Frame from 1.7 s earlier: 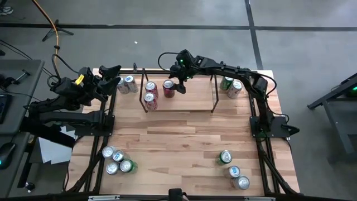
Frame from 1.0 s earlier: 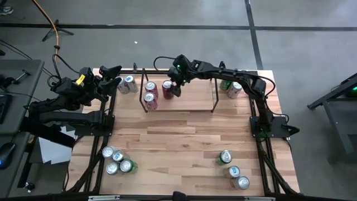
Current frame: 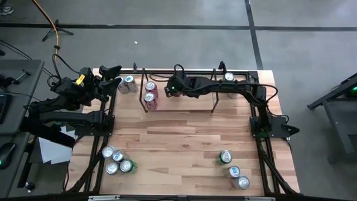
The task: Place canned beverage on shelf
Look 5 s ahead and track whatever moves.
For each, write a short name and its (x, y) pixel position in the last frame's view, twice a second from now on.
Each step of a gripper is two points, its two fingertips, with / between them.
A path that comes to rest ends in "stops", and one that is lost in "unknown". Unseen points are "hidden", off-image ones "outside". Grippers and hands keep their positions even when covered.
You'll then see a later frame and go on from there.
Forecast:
robot's right gripper: (172, 86)/(181, 83) (170, 88)/(179, 85) (167, 91)/(177, 87) (166, 91)/(179, 87) (169, 81)/(181, 75) (167, 84)/(176, 75) (174, 89)/(174, 76) (172, 93)/(171, 81) (171, 95)/(171, 86) (170, 85)/(177, 79) (169, 87)/(178, 83)

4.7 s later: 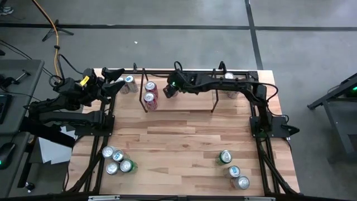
robot's left gripper: (126, 70)/(126, 80) (126, 71)/(126, 80) (126, 71)/(126, 80) (126, 71)/(126, 80) (126, 71)/(126, 80) (127, 72)/(127, 81) (129, 74)/(131, 84) (141, 94)/(141, 95) (139, 89)/(139, 89) stops
robot's right gripper: (169, 86)/(178, 81) (168, 87)/(178, 83) (168, 88)/(177, 83) (166, 88)/(176, 83) (165, 86)/(176, 80) (174, 74)/(184, 67) (195, 91)/(203, 82) (189, 108)/(189, 107) (179, 97)/(179, 97) (176, 94)/(176, 94) (174, 90)/(174, 90)

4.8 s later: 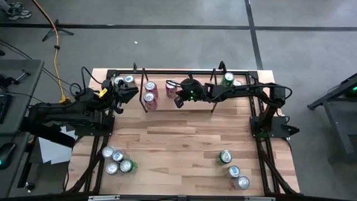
dark red soda can: (171, 89) (171, 89) (171, 89) (171, 89) (171, 89) (171, 89) (170, 88) (169, 87) (167, 85) (161, 82) (160, 81)
robot's right gripper: (176, 92)/(176, 92) (174, 88)/(174, 88) (172, 90)/(172, 90) (186, 102)/(186, 102) (178, 96)/(178, 96) (173, 91)/(173, 91) (175, 89)/(175, 89) (175, 93)/(175, 93) (174, 86)/(174, 86) (164, 83)/(164, 83) (168, 82)/(168, 82)

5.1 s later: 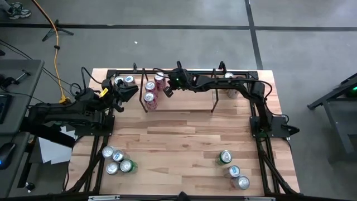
robot's left gripper: (138, 87)/(138, 87) (138, 87)/(138, 87) (138, 87)/(138, 87) (138, 87)/(138, 87) (138, 87)/(138, 87) (137, 87)/(137, 87) (141, 92)/(141, 92) (142, 97)/(142, 97) (142, 94)/(142, 94) stops
robot's right gripper: (168, 82)/(168, 82) (162, 80)/(162, 80) (165, 79)/(165, 79) (161, 77)/(161, 77) (158, 78)/(158, 78) (166, 72)/(166, 72) (179, 86)/(179, 86) (190, 107)/(190, 107) (210, 111)/(210, 111) (216, 89)/(216, 89) (234, 77)/(242, 75)

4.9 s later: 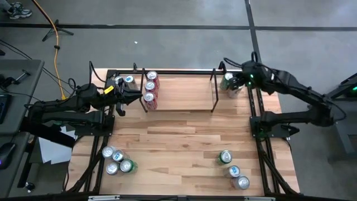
robot's right gripper: (234, 75)/(239, 74) (230, 84)/(242, 79) (231, 89)/(241, 82) (235, 93)/(242, 83) (235, 92)/(240, 81) (236, 90)/(244, 86) (232, 91)/(242, 90) (231, 89)/(241, 86) (232, 94)/(242, 91) stops

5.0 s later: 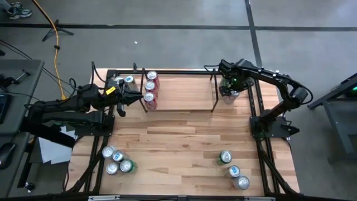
robot's right gripper: (229, 95)/(239, 92) (229, 95)/(240, 92) (229, 97)/(239, 89) (227, 92)/(234, 82) (235, 97)/(234, 85) (235, 99)/(233, 87) (233, 98)/(235, 89) (228, 99)/(238, 95) (226, 98)/(237, 95) (226, 98)/(237, 93) (224, 91)/(233, 83)

